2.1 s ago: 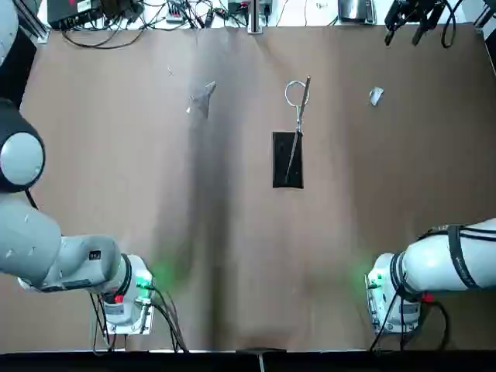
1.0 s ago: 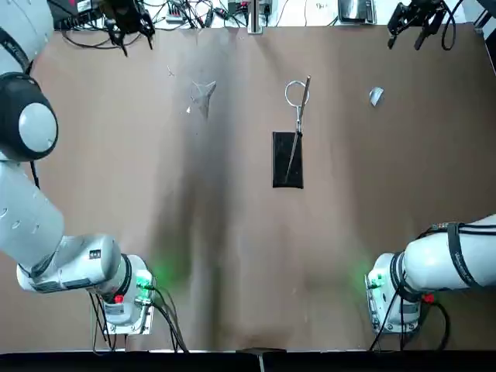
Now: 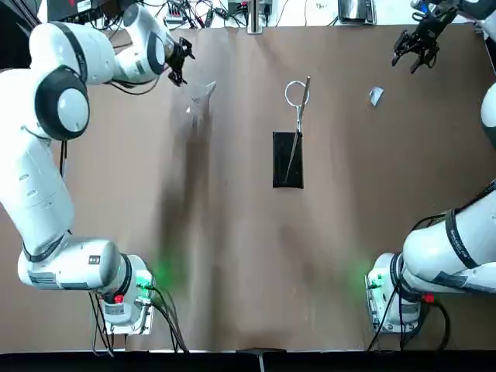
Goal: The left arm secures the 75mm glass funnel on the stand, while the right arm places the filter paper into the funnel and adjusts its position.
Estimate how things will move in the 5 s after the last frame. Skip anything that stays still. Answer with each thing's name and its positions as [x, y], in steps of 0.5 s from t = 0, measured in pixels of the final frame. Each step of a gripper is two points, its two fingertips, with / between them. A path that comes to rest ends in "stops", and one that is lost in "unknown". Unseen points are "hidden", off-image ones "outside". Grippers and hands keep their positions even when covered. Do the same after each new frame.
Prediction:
clear glass funnel: [203, 97] [203, 97] [205, 91] [206, 84] [207, 76] [199, 66] [193, 73] [188, 79] [190, 80] [193, 77] [200, 74]
white folded filter paper: [376, 96] [376, 96] [376, 96] [376, 96] [376, 96] [374, 94] [371, 85] [368, 75] [364, 61] [356, 58] [355, 63]
left gripper: [186, 84]/[194, 58] [193, 90]/[200, 64] [193, 81]/[199, 62] [194, 72]/[198, 60] [193, 61]/[197, 56] [188, 50]/[192, 45] [186, 60]/[189, 56] [186, 68]/[188, 65] [187, 68]/[189, 66] [190, 64]/[192, 62] [198, 64]/[200, 61]
right gripper: [393, 65]/[412, 73] [382, 65]/[396, 78] [378, 72]/[390, 84] [375, 80]/[384, 90] [373, 87]/[379, 95] [371, 89]/[376, 92] [368, 80]/[372, 82] [365, 69]/[369, 70] [361, 53]/[364, 54] [351, 51]/[355, 51] [350, 56]/[353, 55]

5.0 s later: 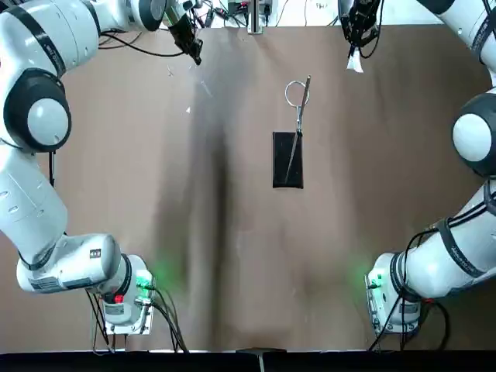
clear glass funnel: [200, 74] [204, 72] [221, 61] [239, 50] [257, 38] [276, 30] [292, 34] [306, 41] [305, 59] [303, 76] [304, 83]
left gripper: [198, 64]/[200, 61] [203, 63]/[206, 60] [218, 54]/[221, 51] [234, 44]/[237, 41] [250, 35]/[253, 32] [270, 29]/[274, 25] [285, 35]/[289, 30] [297, 45]/[300, 40] [295, 66]/[299, 61] [294, 84]/[298, 78] [295, 90]/[299, 85]

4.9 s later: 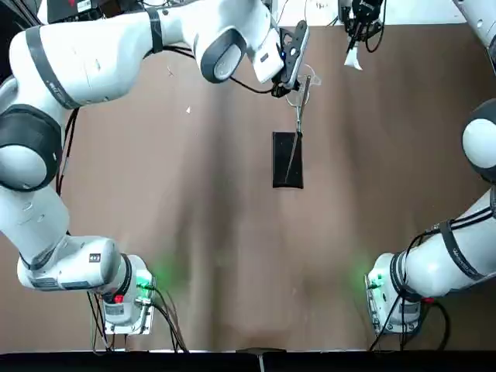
clear glass funnel: [304, 82] [302, 86] [301, 91] [299, 94] stops
white folded filter paper: [353, 60] [340, 66] [332, 66] [321, 69] [308, 78] [301, 89] [298, 93] stops
left gripper: [295, 90]/[299, 84] [292, 93]/[296, 87] [290, 99]/[297, 86] [275, 103]/[283, 97] [253, 88]/[260, 87] [225, 72]/[231, 73] [177, 47]/[196, 62] [147, 42]/[169, 54] [119, 38]/[145, 46] [113, 35]/[140, 42] [113, 36]/[140, 42]
right gripper: [347, 53]/[351, 51] [334, 58]/[339, 56] [326, 58]/[331, 57] [315, 62]/[320, 61] [302, 71]/[307, 69] [296, 81]/[302, 81] [297, 78]/[305, 83] [318, 57]/[328, 63] [342, 36]/[354, 43] [379, 22]/[396, 27] [401, 22]/[420, 25]

